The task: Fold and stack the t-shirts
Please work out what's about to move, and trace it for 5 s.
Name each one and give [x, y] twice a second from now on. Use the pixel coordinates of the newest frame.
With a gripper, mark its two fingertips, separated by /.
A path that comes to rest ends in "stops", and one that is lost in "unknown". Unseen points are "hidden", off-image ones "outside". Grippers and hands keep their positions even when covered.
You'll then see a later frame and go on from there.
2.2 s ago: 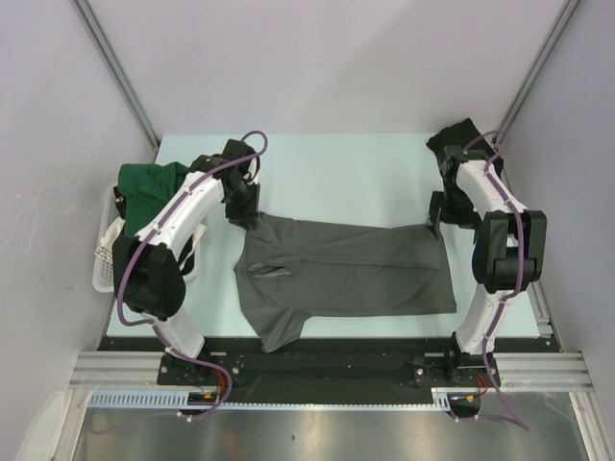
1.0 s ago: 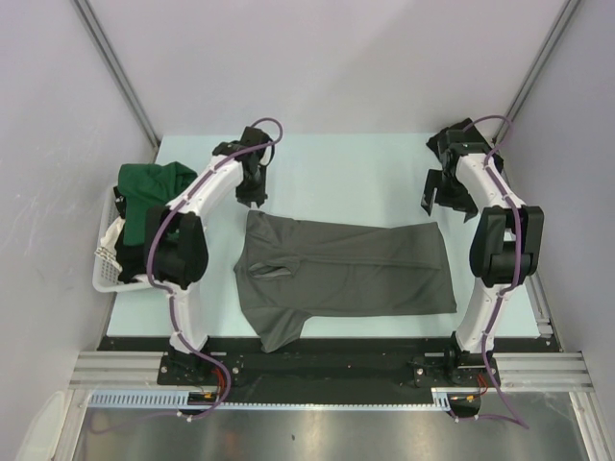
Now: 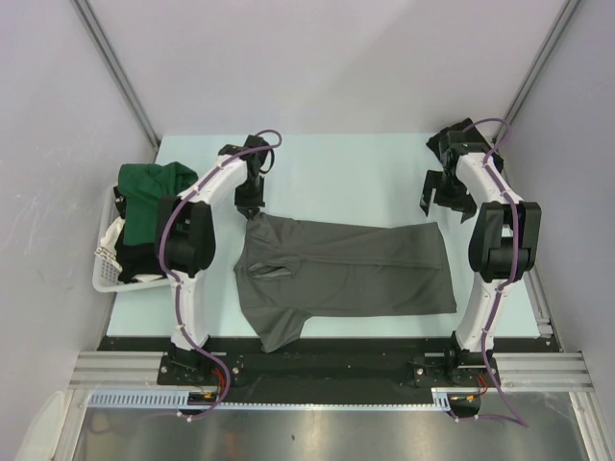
robot's left gripper: [249, 218]/[251, 218] [246, 233]/[246, 233] [239, 236]/[239, 236] [238, 233]/[241, 233] [239, 215]/[242, 215] [240, 216]/[243, 216] [254, 217]/[257, 217] [256, 221]/[259, 221] [250, 223]/[253, 223] [246, 225]/[249, 225] [243, 227]/[246, 227]
robot's right gripper: [430, 215]/[461, 221] [428, 214]/[460, 220] [428, 213]/[459, 220] [430, 218]/[461, 225] [433, 224]/[447, 227] [435, 233]/[438, 233] [436, 233]/[437, 233] [439, 234]/[440, 234] stops

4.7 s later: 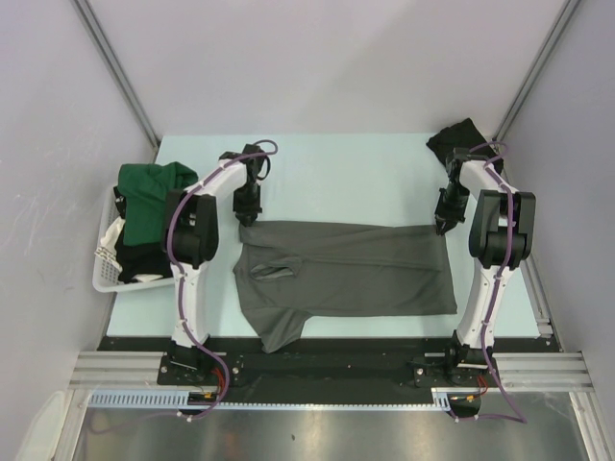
robot's left gripper: [246, 225]/[249, 225] [242, 227]/[245, 227] [242, 227]/[245, 227] [241, 224]/[245, 224] [240, 210]/[244, 210] [257, 213]/[258, 213] [282, 227]/[282, 227] [287, 234]/[287, 234] stops
robot's right gripper: [442, 234]/[443, 235] [441, 234]/[443, 235] [441, 234]/[444, 235] [442, 232]/[447, 234] [435, 216]/[451, 220] [429, 209]/[460, 215] [438, 223]/[438, 223] [436, 229]/[436, 229] [427, 233]/[427, 233] [425, 234]/[425, 234] [422, 236]/[422, 236]

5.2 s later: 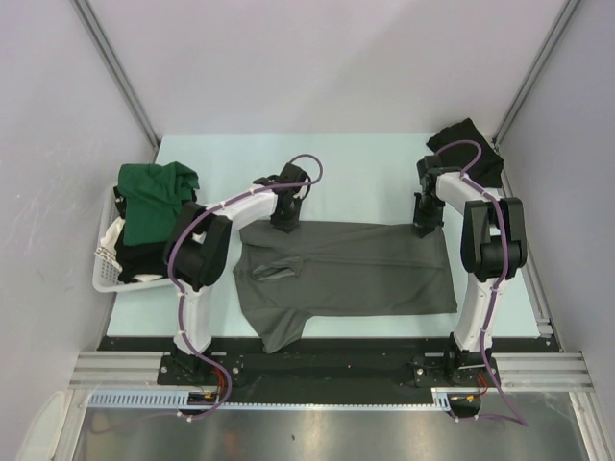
robot's left gripper: [289, 231]/[289, 231] [290, 231]/[290, 231] [288, 230]/[288, 230] [284, 222]/[284, 222] [282, 218]/[282, 218] [281, 218]/[281, 218] [276, 219]/[276, 219] [273, 214]/[273, 214] [270, 212]/[270, 212] [269, 210]/[269, 210] [267, 217]/[267, 217]
robot's right gripper: [422, 236]/[422, 236] [422, 236]/[422, 236] [422, 236]/[422, 236] [422, 233]/[422, 233] [422, 226]/[422, 226] [423, 224]/[430, 225] [430, 209]/[438, 211] [438, 211]/[448, 213] [440, 211]/[449, 214] [438, 212]/[447, 215] [434, 214]/[437, 215]

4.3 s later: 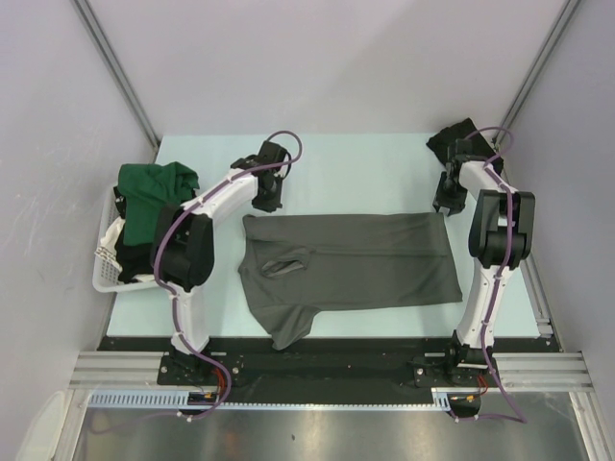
grey t-shirt: [341, 266] [341, 266] [341, 265] [341, 265] [345, 262] [349, 260] [349, 260] [349, 259] [348, 251] [346, 243] [346, 239]
robot's left gripper: [270, 210]/[270, 210] [268, 214]/[268, 214] [266, 217]/[266, 217] [262, 219]/[262, 219] [257, 218]/[258, 218] [247, 215]/[249, 215] [252, 219]/[261, 218] [253, 223]/[261, 222] [257, 221]/[257, 221] [257, 203]/[257, 203] [254, 198]/[256, 198]
robot's right gripper: [439, 212]/[448, 214] [433, 213]/[442, 215] [434, 215]/[434, 215] [436, 211]/[436, 211] [439, 205]/[439, 205] [442, 204]/[442, 204] [442, 204]/[442, 204] [442, 204]/[442, 204] [442, 204]/[442, 204] [443, 195]/[443, 195] [440, 190]/[444, 192]

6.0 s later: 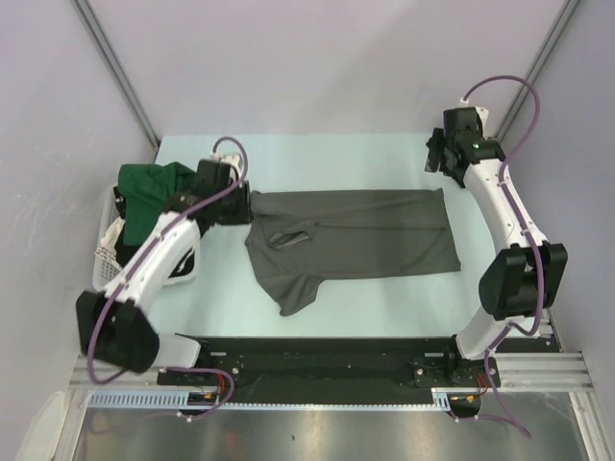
robot's left gripper: [241, 218]/[253, 218] [257, 284]/[268, 284] [276, 315]/[287, 315] [278, 312]/[289, 313] [278, 311]/[289, 312] [285, 309]/[289, 309] [285, 306]/[285, 306] [284, 302]/[284, 302] [284, 303]/[284, 303] [282, 305]/[282, 305] [271, 297]/[271, 297]
robot's right gripper: [440, 169]/[475, 175] [455, 187]/[494, 198] [455, 198]/[495, 211] [459, 201]/[499, 215] [460, 202]/[501, 214] [459, 200]/[500, 211] [454, 199]/[494, 211] [448, 213]/[486, 224] [444, 242]/[481, 251] [444, 250]/[477, 259] [438, 255]/[468, 264]

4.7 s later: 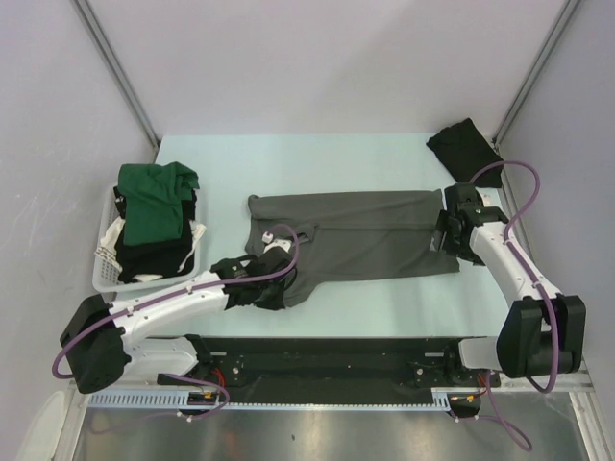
robot's left gripper: [280, 303]/[280, 303] [265, 294]/[265, 294] [262, 291]/[262, 291] [263, 289]/[263, 289] [263, 286]/[263, 286] [264, 273]/[264, 273] stops
robot's right gripper: [442, 253]/[473, 262] [436, 257]/[465, 267] [434, 262]/[459, 273] [442, 273]/[457, 281] [450, 277]/[450, 277] [453, 264]/[453, 264] [444, 260]/[467, 269] [443, 263]/[461, 270] [439, 264]/[452, 270] [439, 267]/[451, 273] [440, 270]/[448, 274]

